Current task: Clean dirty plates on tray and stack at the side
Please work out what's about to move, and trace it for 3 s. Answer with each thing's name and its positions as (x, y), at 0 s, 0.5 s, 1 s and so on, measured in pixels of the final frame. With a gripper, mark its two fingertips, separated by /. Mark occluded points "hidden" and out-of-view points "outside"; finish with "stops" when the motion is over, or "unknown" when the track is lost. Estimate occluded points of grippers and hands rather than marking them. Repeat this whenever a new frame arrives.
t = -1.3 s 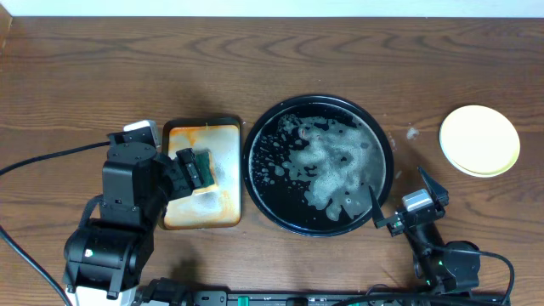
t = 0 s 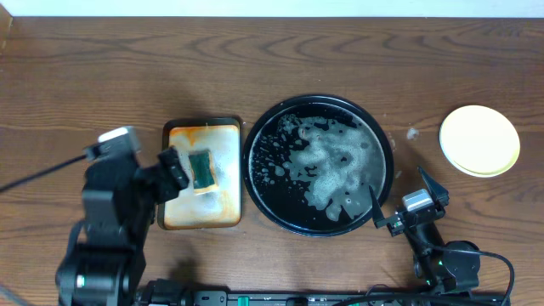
robot's left gripper: (131, 164)/(171, 149) (118, 175)/(151, 158) (124, 178)/(155, 163) (134, 183)/(163, 168) stops

